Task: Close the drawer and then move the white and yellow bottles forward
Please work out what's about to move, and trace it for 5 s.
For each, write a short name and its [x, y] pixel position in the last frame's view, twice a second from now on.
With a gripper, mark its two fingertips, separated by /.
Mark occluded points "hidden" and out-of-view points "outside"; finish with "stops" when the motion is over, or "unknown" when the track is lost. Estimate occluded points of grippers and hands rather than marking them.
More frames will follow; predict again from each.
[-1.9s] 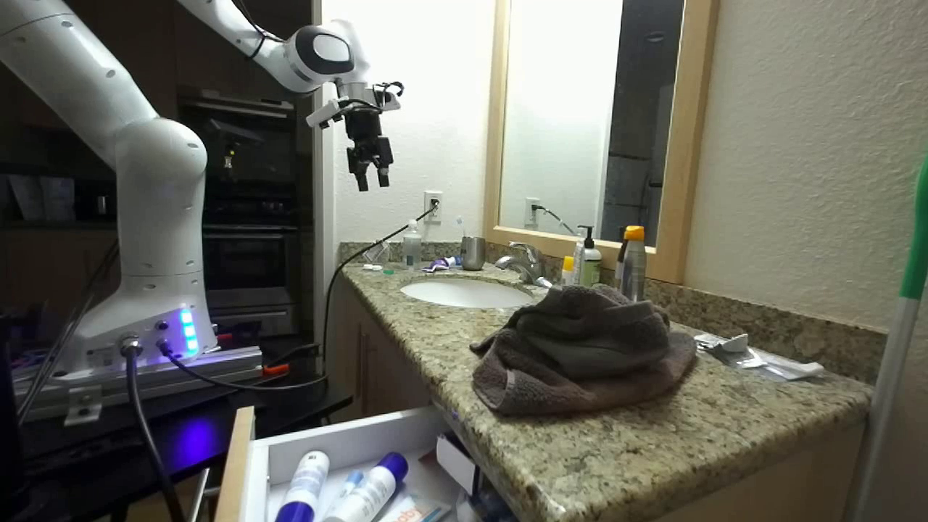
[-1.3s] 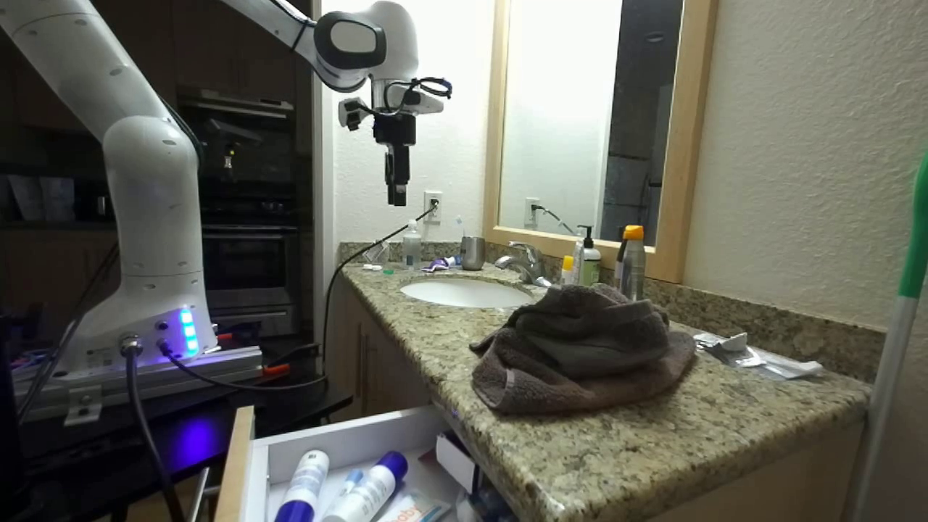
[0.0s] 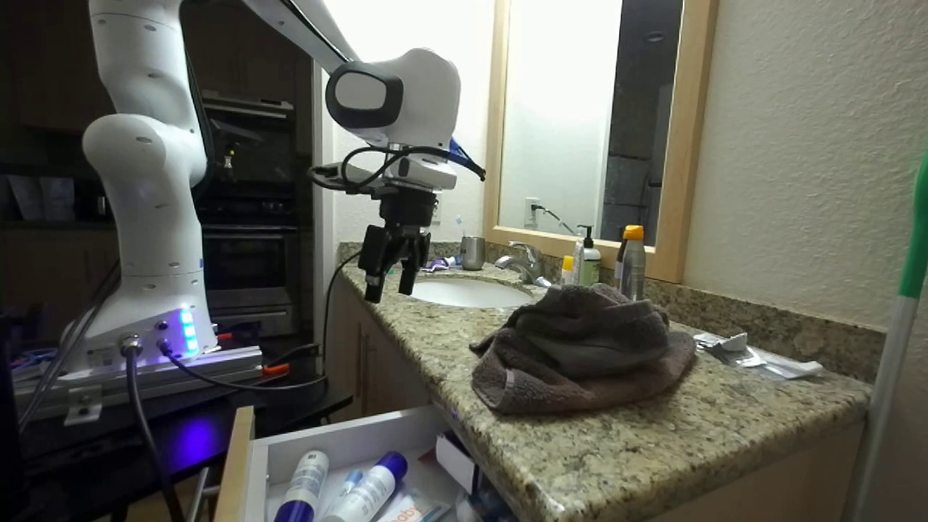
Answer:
wooden drawer with white interior: [348, 476] [348, 476] [348, 476] [348, 476] [348, 476] [349, 476] [350, 476] [353, 475] [390, 474] [427, 471] [458, 468]
gripper: [376, 302]/[404, 295] [377, 305]/[408, 298] [305, 358]/[374, 342] [263, 384]/[344, 369] [241, 418]/[329, 406] [189, 453]/[288, 447] [103, 464]/[224, 455] [106, 467]/[213, 464] [166, 461]/[259, 459] [267, 457]/[349, 444] [329, 453]/[400, 444]

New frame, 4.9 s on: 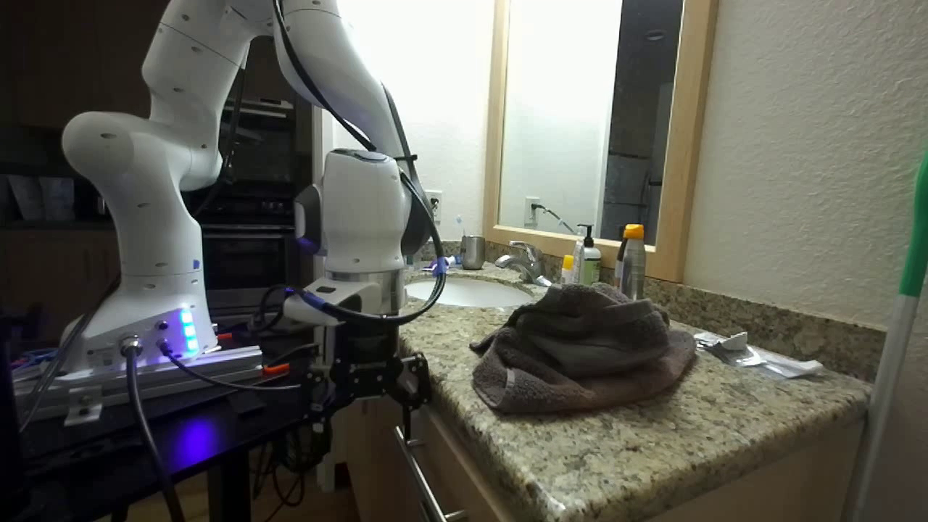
gripper: [330, 449]/[402, 437] [326, 453]/[396, 443] [300, 398]/[379, 365] [304, 357]/[377, 323] [365, 309]/[423, 288] [389, 266]/[437, 249] [449, 236]/[467, 227] [489, 207]/[496, 206] [522, 201]/[508, 201] [544, 173]/[534, 181] [549, 196]/[527, 197]

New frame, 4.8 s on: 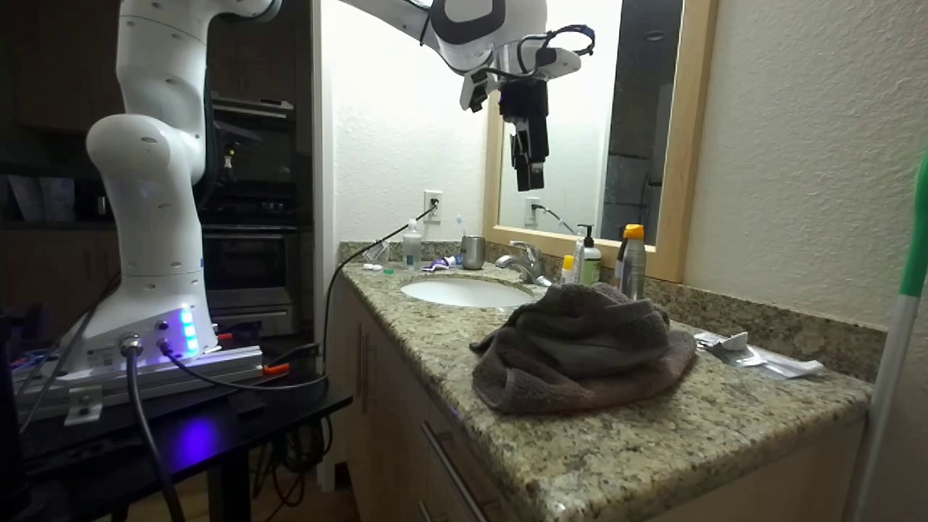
gripper: [539, 189]/[525, 192] [576, 185]/[548, 191] [574, 192]/[543, 197] [587, 212]/[546, 215] [596, 217]/[555, 222] [600, 240]/[554, 238] [600, 250]/[553, 246] [600, 245]/[556, 245] [596, 258]/[552, 256] [582, 270]/[559, 268] [574, 266]/[571, 265]

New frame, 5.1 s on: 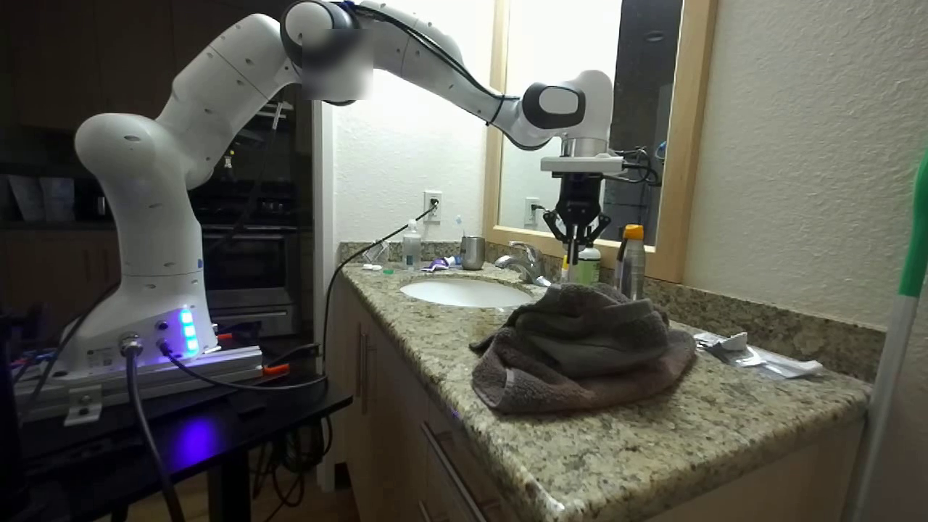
white tube with yellow cap: [571, 273] [561, 258] [536, 244] [518, 234] [486, 268] [477, 274] [468, 280] [458, 292] stops
gripper: [574, 265]/[571, 265] [575, 236]/[573, 236] [543, 217]/[541, 217] [527, 206]/[524, 206] [494, 245]/[491, 244] [467, 258]/[465, 258] [469, 257]/[467, 256] [458, 267]/[455, 267] [459, 272]/[450, 271] [490, 247]/[455, 248] [512, 195]/[467, 194]

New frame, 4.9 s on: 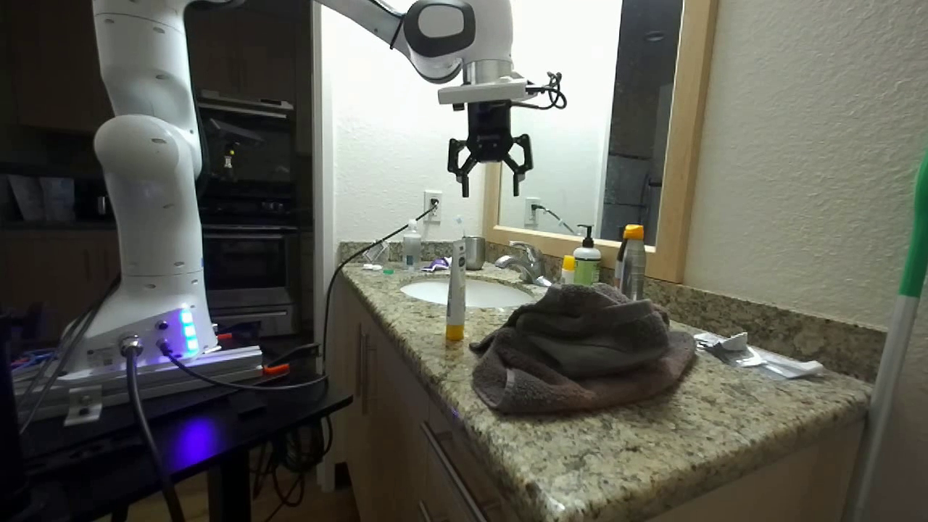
small white bottle with yellow cap: [567, 277] [567, 277] [567, 277] [567, 277] [567, 277] [567, 277] [567, 277] [566, 277] [564, 277] [530, 300] [525, 299]
gripper: [515, 197]/[469, 199] [509, 204]/[465, 201] [519, 240]/[480, 233] [574, 219]/[535, 225] [579, 233]/[540, 240] [580, 248]/[540, 251] [585, 250]/[546, 254] [584, 265]/[544, 268] [569, 270]/[540, 270] [559, 270]/[551, 270] [564, 268]/[554, 268]

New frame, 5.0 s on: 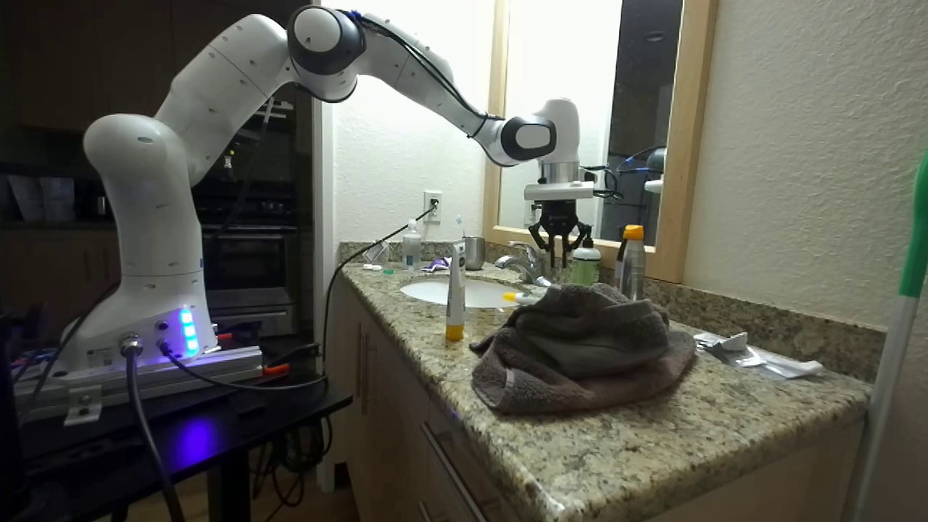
gripper: [564, 268]/[554, 268] [572, 269]/[541, 268] [564, 268]/[526, 264] [557, 266]/[522, 260] [545, 289]/[516, 282] [532, 292]/[514, 284] [524, 293]/[512, 287] [522, 304]/[523, 298] [524, 308]/[527, 303] [526, 306]/[527, 303] [511, 303]/[511, 299]

